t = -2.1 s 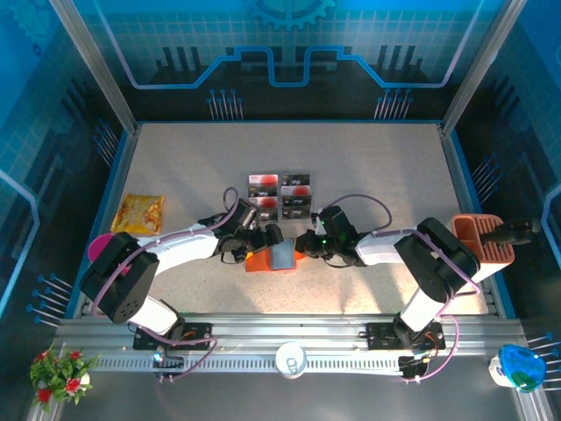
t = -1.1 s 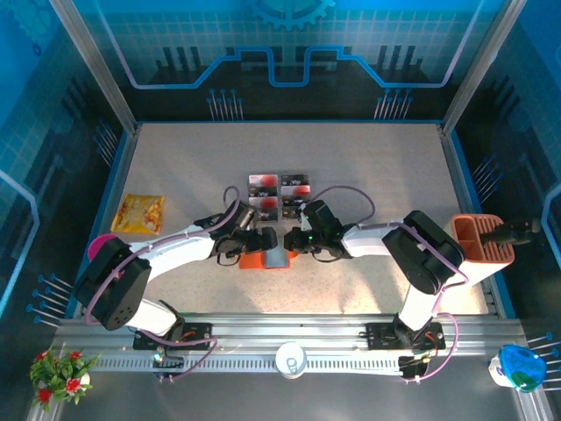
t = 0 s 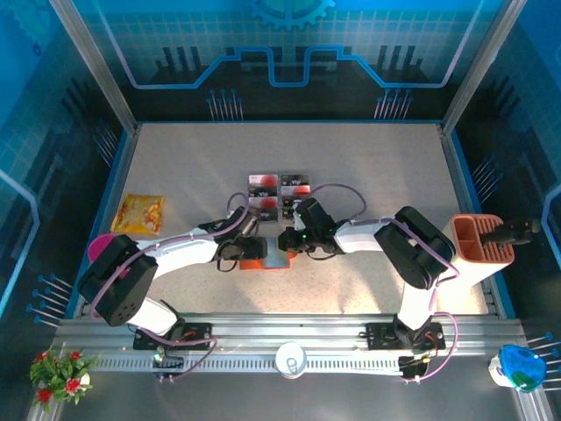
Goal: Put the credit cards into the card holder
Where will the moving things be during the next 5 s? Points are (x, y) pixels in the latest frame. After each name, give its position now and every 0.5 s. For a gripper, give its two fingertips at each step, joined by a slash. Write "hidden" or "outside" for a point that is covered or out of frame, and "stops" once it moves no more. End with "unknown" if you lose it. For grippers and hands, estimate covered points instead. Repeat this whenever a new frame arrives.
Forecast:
robot's left gripper: (240, 251)/(261, 251) (240, 251)/(257, 251) (238, 251)/(261, 250) (227, 239)/(251, 233) (216, 238)/(239, 228) (215, 241)/(238, 231) (218, 245)/(242, 235) (223, 253)/(248, 246) (221, 256)/(245, 250) stops
robot's right gripper: (279, 245)/(280, 245) (275, 243)/(282, 245) (274, 243)/(279, 244) (262, 244)/(271, 245) (246, 245)/(260, 247) (247, 247)/(257, 250) (257, 253)/(258, 253) (257, 252)/(257, 253) (259, 221)/(262, 221) (234, 202)/(238, 201) (243, 206)/(247, 205)

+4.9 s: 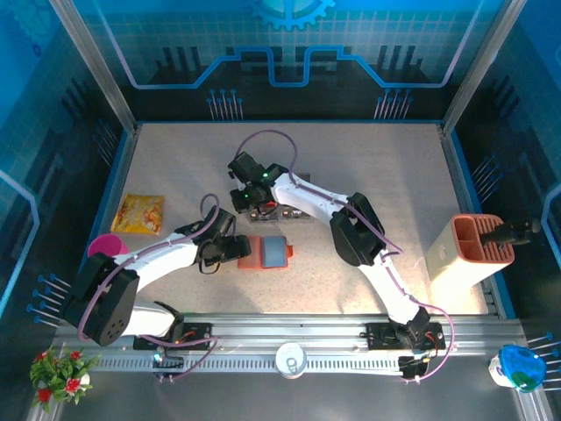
black VIP credit card: (264, 214) (289, 210) (294, 210) (294, 210) (294, 210) (292, 208) (291, 208) (292, 207) (284, 212) (279, 234) (275, 236)
clear stand with cards: (280, 197) (305, 195) (310, 195) (310, 195) (310, 195) (310, 195) (311, 194) stops
robot's right gripper: (239, 207)/(243, 206) (267, 202)/(272, 201) (273, 191)/(285, 185) (291, 206)/(301, 196) (293, 210)/(300, 200) (292, 207)/(297, 197) (294, 203)/(295, 202) (294, 201)/(294, 201) (282, 197)/(282, 197) (285, 233)/(286, 233) (280, 236)/(281, 237)

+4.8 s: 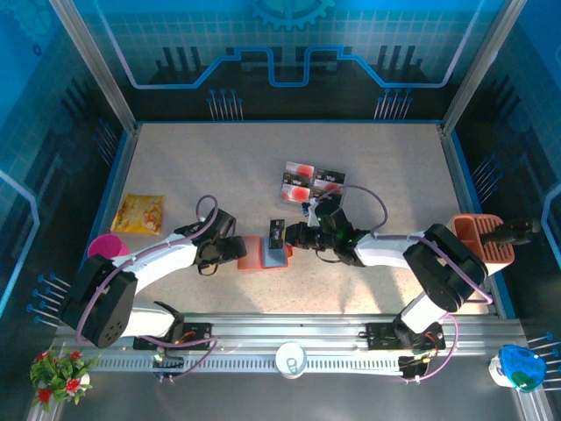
black VIP credit card: (277, 234) (272, 239) (268, 242) (266, 244) (265, 248) (265, 250) (262, 252) (258, 253) (254, 254) (261, 254) (268, 253)
robot's right gripper: (284, 235)/(284, 235) (275, 239)/(275, 239) (276, 243)/(276, 243) (274, 245)/(274, 245) (273, 248)/(273, 248) (274, 251)/(274, 252) (272, 254)/(272, 254) (262, 255)/(262, 255) (267, 246)/(275, 247) (280, 245)/(292, 244) (290, 246)/(291, 246)

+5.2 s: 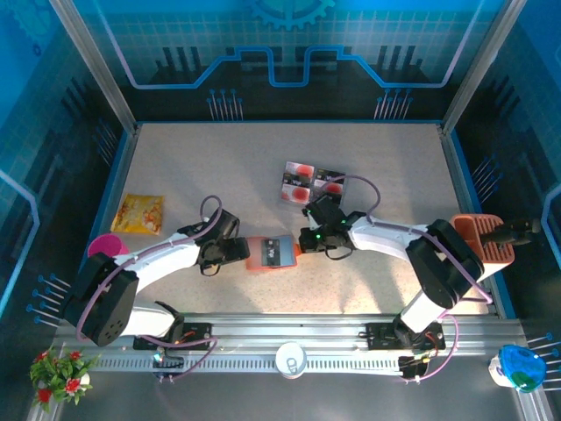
black VIP credit card: (271, 253) (274, 252) (275, 252) (273, 252) (265, 254) (265, 254) (265, 254) (262, 254) stops
robot's left gripper: (217, 259)/(242, 252) (221, 259)/(246, 254) (220, 259)/(246, 254) (220, 259)/(246, 254) (220, 259)/(246, 254) (220, 259)/(246, 254) (228, 245)/(253, 241) (239, 237)/(264, 234) (246, 247)/(272, 246) (246, 251)/(272, 251) (241, 252)/(267, 253)
robot's right gripper: (303, 245)/(303, 245) (304, 241)/(310, 240) (282, 247)/(283, 247) (276, 250)/(276, 250) (268, 250)/(268, 250) (273, 245)/(276, 245) (283, 240)/(298, 236) (296, 246)/(297, 246) (296, 246)/(297, 246) (298, 246)/(298, 246) (302, 249)/(302, 249)

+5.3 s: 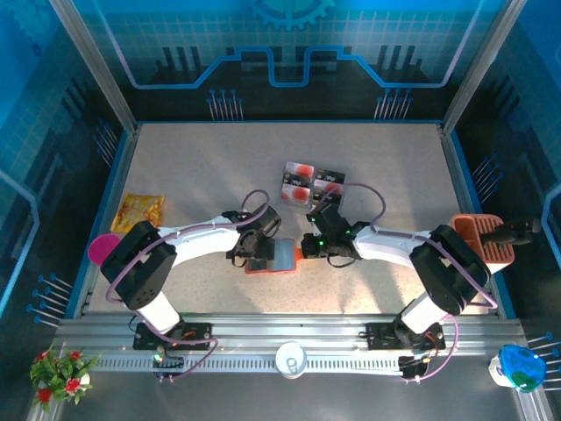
robot's left gripper: (239, 252)/(265, 253) (239, 253)/(265, 254) (242, 246)/(270, 247) (246, 243)/(275, 244) (252, 247)/(277, 246) (247, 251)/(273, 252) (246, 255)/(270, 256) (246, 255)/(269, 256) (245, 255)/(269, 256) (230, 248)/(257, 246) (215, 252)/(242, 245)
robot's right gripper: (305, 249)/(306, 249) (307, 249)/(307, 249) (307, 252)/(312, 252) (306, 245)/(308, 245) (294, 243)/(294, 243) (285, 246)/(285, 246) (282, 245)/(282, 245) (281, 243)/(288, 244) (279, 245)/(286, 246) (266, 236)/(277, 237) (250, 234)/(264, 236)

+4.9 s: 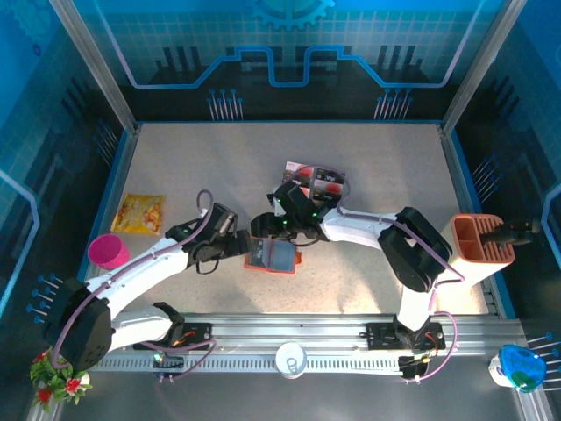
orange card holder: (271, 255) (271, 256) (270, 256) (270, 256) (274, 255) (290, 249) (295, 246) stops
black VIP credit card: (258, 253) (257, 254) (256, 255) (256, 255) (260, 254) (276, 249) (282, 246) stops
robot's left gripper: (218, 249)/(245, 243) (218, 248)/(244, 240) (217, 245)/(244, 238) (218, 246)/(248, 238) (224, 240)/(254, 232) (232, 235)/(262, 229) (234, 230)/(264, 224) (229, 221)/(260, 216) (222, 233)/(251, 222) (229, 224)/(258, 213) (233, 227)/(261, 216)
robot's right gripper: (253, 232)/(266, 234) (246, 244)/(261, 246) (248, 238)/(262, 242) (278, 239)/(294, 238) (296, 253)/(302, 252) (322, 241)/(323, 241) (324, 228)/(341, 228) (325, 201)/(345, 197) (311, 204)/(324, 196) (292, 194)/(302, 185) (291, 192)/(301, 182)

